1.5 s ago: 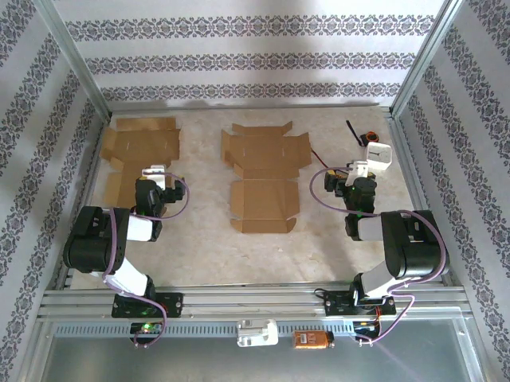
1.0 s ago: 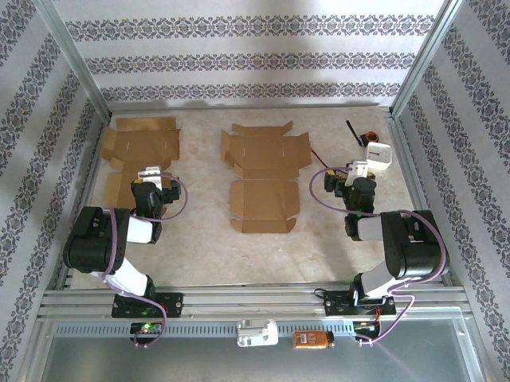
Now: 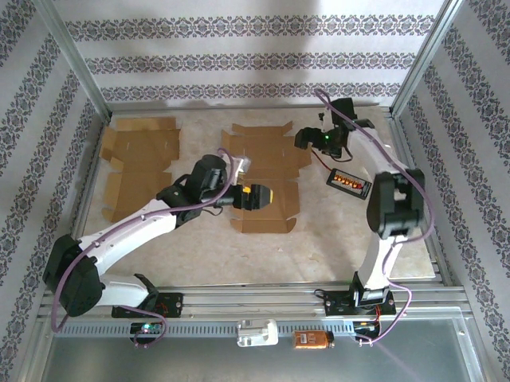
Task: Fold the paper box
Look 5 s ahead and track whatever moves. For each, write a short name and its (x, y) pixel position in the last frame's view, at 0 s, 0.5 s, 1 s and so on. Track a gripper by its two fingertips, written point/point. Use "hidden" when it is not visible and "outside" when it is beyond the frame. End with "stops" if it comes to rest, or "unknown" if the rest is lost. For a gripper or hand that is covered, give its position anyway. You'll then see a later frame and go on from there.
brown cardboard box: (265, 177) (263, 182) (261, 188) (261, 190) (261, 183) (261, 177) (261, 175) (261, 174) (262, 177) (262, 181) (263, 185)
robot's left gripper: (250, 190)/(271, 195) (241, 195)/(264, 199) (191, 172)/(212, 162) (203, 180)/(217, 173) (219, 166)/(219, 166) (222, 148)/(222, 148) (223, 149)/(223, 149) (211, 140)/(221, 145) (205, 142)/(216, 137) (216, 158)/(225, 149) (227, 149)/(231, 143)
robot's right gripper: (299, 144)/(322, 151) (301, 149)/(309, 150) (299, 151)/(299, 151) (298, 153)/(298, 153) (294, 144)/(308, 144) (279, 136)/(289, 116) (275, 127)/(278, 118) (271, 126)/(271, 126) (266, 140)/(266, 140) (264, 144)/(264, 143) (263, 144)/(263, 143)

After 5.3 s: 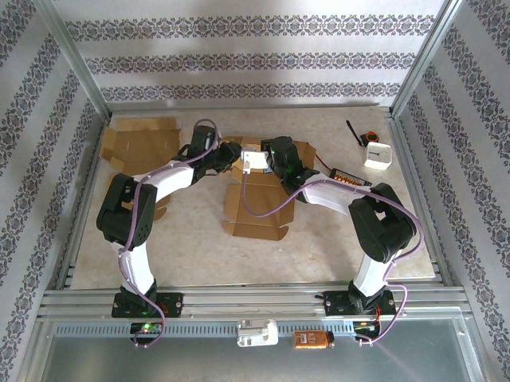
robot's left gripper: (239, 157)/(243, 152) (232, 159)/(240, 154) (224, 182)/(235, 179) (236, 176)/(247, 173) (249, 174)/(259, 175) (211, 158)/(227, 159) (210, 160)/(224, 161) (219, 165)/(233, 169) (221, 153)/(229, 155) (232, 147)/(232, 147) (240, 146)/(240, 147)
robot's right gripper: (263, 144)/(263, 143) (264, 144)/(264, 143) (264, 146)/(264, 145) (263, 148)/(263, 147) (263, 148)/(263, 147) (263, 147)/(263, 146) (264, 149)/(264, 148) (263, 147)/(263, 146) (263, 147)/(263, 146) (261, 163)/(273, 140) (282, 135)/(298, 134)

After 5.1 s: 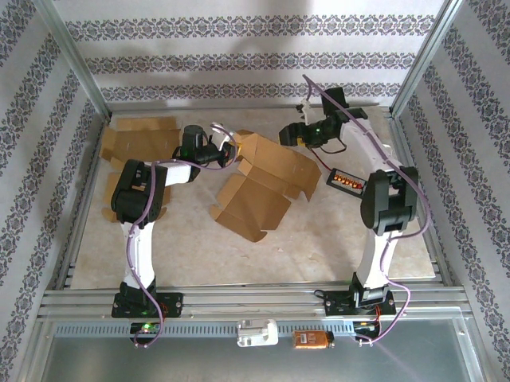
brown cardboard box: (262, 184) (261, 183) (251, 186) (248, 196) (243, 201) (243, 199) (241, 197) (246, 194) (259, 188) (262, 187) (263, 189)
robot's left gripper: (240, 146)/(240, 146) (242, 144)/(242, 145) (250, 152)/(251, 152) (251, 157)/(257, 165) (249, 163)/(249, 163) (248, 160)/(248, 160) (248, 159)/(248, 159) (245, 153)/(252, 161) (220, 141)/(233, 152) (216, 129)/(227, 134) (236, 149)/(242, 154)
robot's right gripper: (279, 141)/(294, 143) (275, 146)/(285, 148) (273, 151)/(283, 151) (275, 154)/(285, 153) (268, 160)/(278, 156) (266, 159)/(283, 155) (263, 167)/(274, 166) (266, 168)/(274, 165) (271, 164)/(278, 155) stops

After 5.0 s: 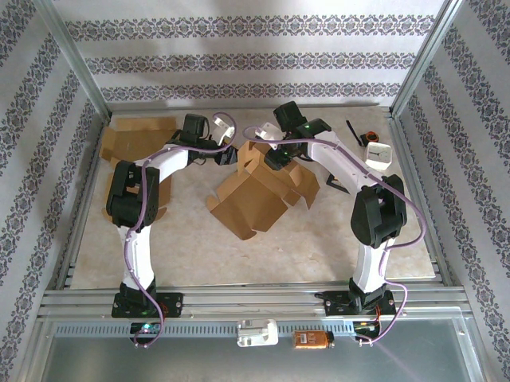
brown cardboard box: (263, 189) (263, 192) (262, 194) (260, 195) (250, 189) (255, 188) (259, 187) (260, 186) (256, 184) (256, 187) (255, 188)
robot's left gripper: (236, 149)/(242, 154) (244, 158)/(249, 165) (249, 161)/(254, 171) (254, 163)/(259, 172) (258, 160)/(258, 160) (257, 162)/(260, 166) (254, 161)/(262, 170) (258, 143)/(268, 155) (258, 148)/(259, 148) (225, 153)/(231, 154) (210, 150)/(227, 151)
robot's right gripper: (271, 162)/(278, 153) (270, 164)/(278, 155) (270, 166)/(277, 157) (268, 168)/(275, 159) (262, 171)/(275, 157) (277, 145)/(296, 143) (274, 156)/(288, 157) (272, 156)/(285, 156) (281, 140)/(298, 142) (300, 140)/(319, 148) (277, 145)/(296, 153)

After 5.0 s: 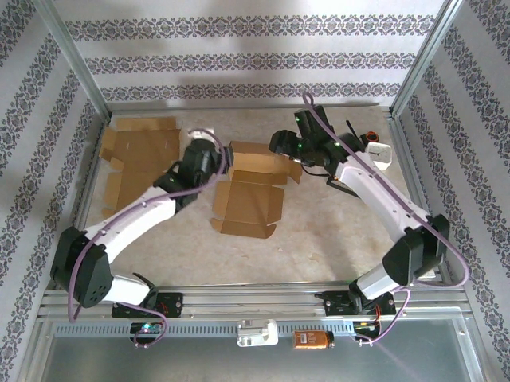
robot's left gripper: (210, 150)/(227, 149) (219, 147)/(238, 141) (229, 151)/(243, 145) stops
robot's right gripper: (276, 145)/(295, 153) (264, 148)/(283, 158) (261, 146)/(275, 154) (264, 148)/(273, 154) (277, 159)/(295, 168) (278, 176)/(293, 184) (280, 170)/(294, 178) (273, 176)/(288, 181) (280, 164)/(295, 171) (277, 165)/(286, 168) (265, 170)/(273, 172)

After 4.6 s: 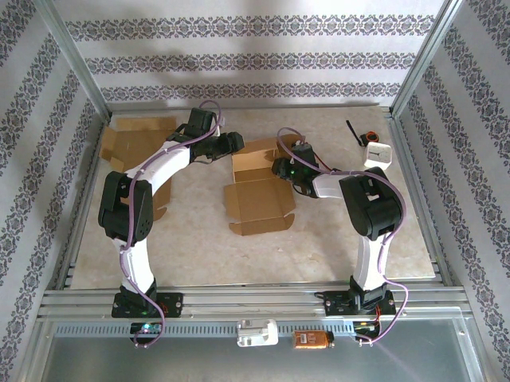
brown cardboard box: (261, 185) (258, 185) (256, 186) (258, 185) (258, 185) (256, 182) (252, 175) (249, 166) stops
robot's left gripper: (230, 151)/(242, 146) (230, 151)/(243, 146) (230, 151)/(243, 146) (231, 151)/(244, 146) (231, 151)/(244, 146) (213, 155)/(231, 149) (247, 189)/(249, 189) (259, 197)/(261, 197) (268, 194)/(269, 194) (272, 194)/(274, 193) (275, 193)/(277, 192)
robot's right gripper: (276, 165)/(284, 168) (264, 171)/(272, 173) (263, 171)/(275, 173) (292, 163)/(317, 162) (292, 154)/(305, 154) (293, 158)/(295, 158) (292, 158)/(294, 158) (291, 159)/(294, 159) (286, 162)/(289, 163) (286, 165)/(289, 166) (282, 161)/(285, 162)

